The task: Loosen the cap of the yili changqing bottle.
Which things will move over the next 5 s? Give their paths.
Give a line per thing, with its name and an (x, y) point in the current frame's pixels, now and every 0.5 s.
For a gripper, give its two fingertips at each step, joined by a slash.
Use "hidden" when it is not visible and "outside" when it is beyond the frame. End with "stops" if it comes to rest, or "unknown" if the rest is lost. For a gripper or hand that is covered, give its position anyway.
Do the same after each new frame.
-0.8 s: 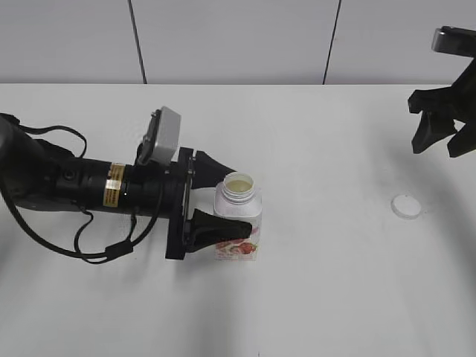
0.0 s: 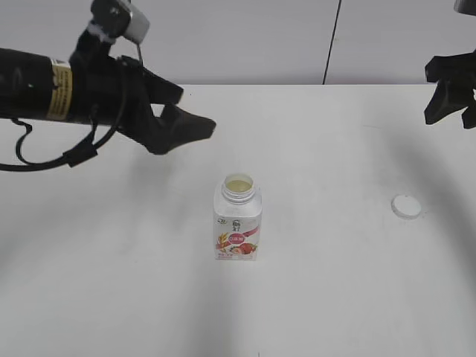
robot's left gripper: (190, 99)/(211, 125) (26, 81)/(72, 90) (16, 149)/(66, 152) outside outside outside stops
robot's right gripper: (430, 119)/(463, 123) (433, 119)/(466, 122) (465, 136)/outside outside outside stops

